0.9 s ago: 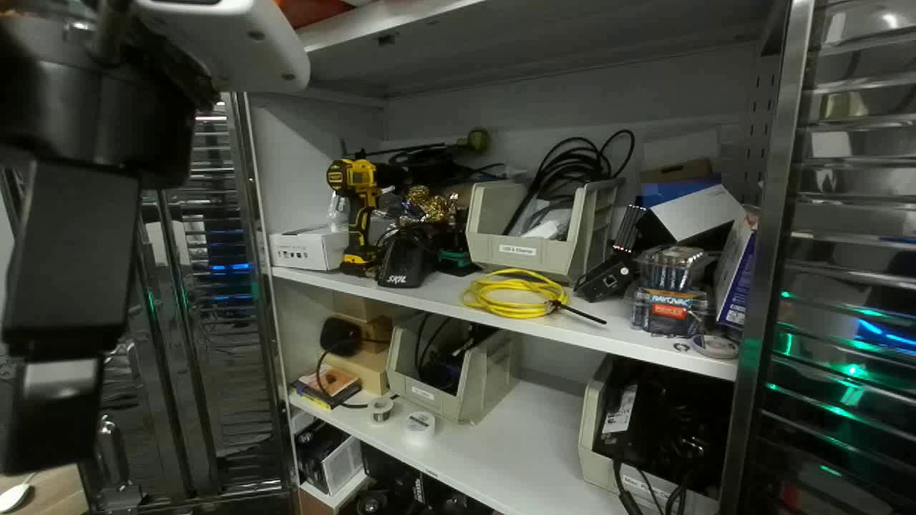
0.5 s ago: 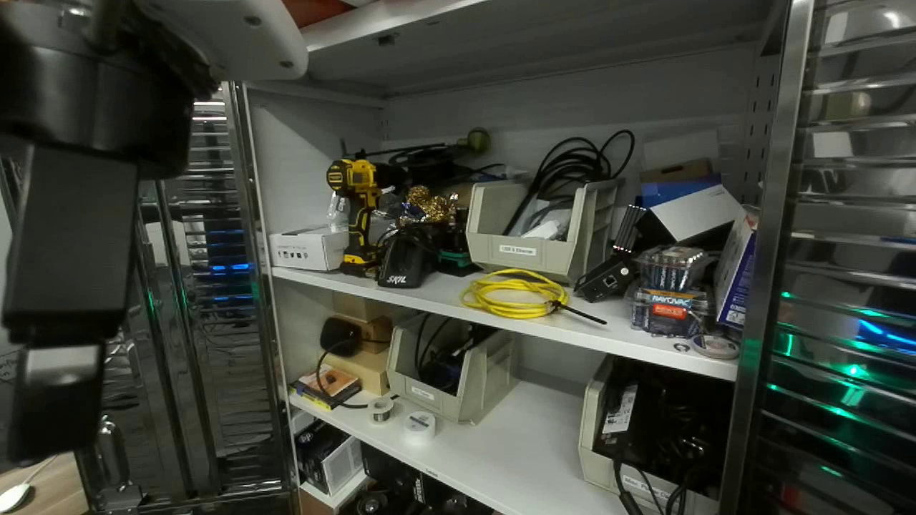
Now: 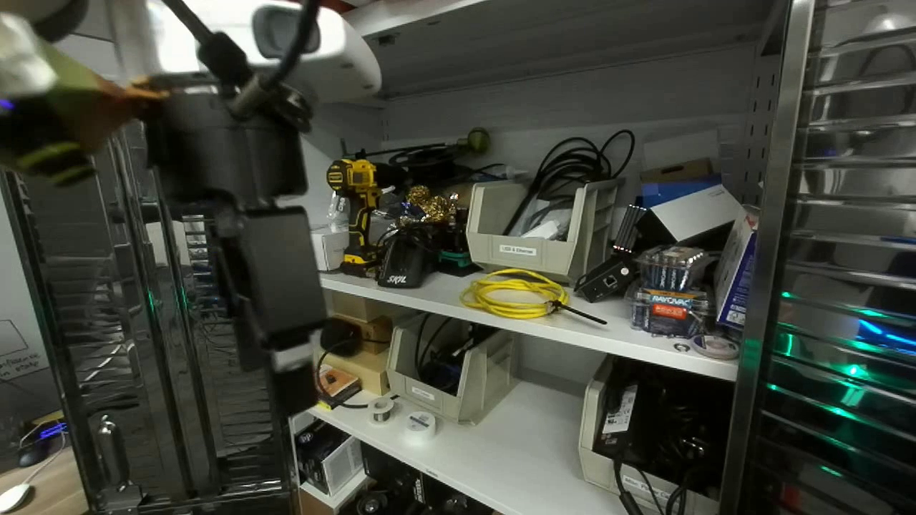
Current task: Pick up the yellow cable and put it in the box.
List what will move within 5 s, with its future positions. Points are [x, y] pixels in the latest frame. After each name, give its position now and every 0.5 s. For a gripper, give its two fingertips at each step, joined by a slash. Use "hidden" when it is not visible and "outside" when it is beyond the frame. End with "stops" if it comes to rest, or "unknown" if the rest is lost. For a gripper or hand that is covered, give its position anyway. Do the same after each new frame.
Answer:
coiled yellow cable: [515, 295] [515, 295] [515, 295] [515, 295] [515, 295] [513, 295] [515, 256] [518, 207] [521, 158] [548, 167] [551, 190]
gripper: [292, 409]/[256, 371] [444, 397]/[419, 353] [482, 312]/[479, 279] [501, 300]/[510, 269] [510, 314]/[520, 284] [501, 319]/[504, 308] [502, 309]/[503, 306] [485, 223]/[486, 221] [506, 163]/[507, 160] [540, 185]/[540, 182] [547, 185]/[548, 173]

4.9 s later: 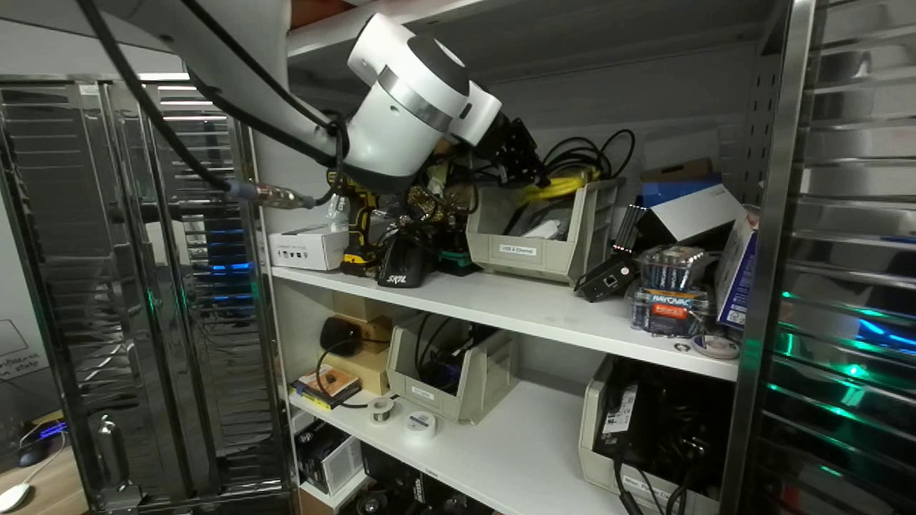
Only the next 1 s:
coiled yellow cable: [551, 186] [548, 214] [548, 216]
gripper: [547, 183]/[547, 174] [529, 200]/[535, 169] [454, 248]/[471, 216]

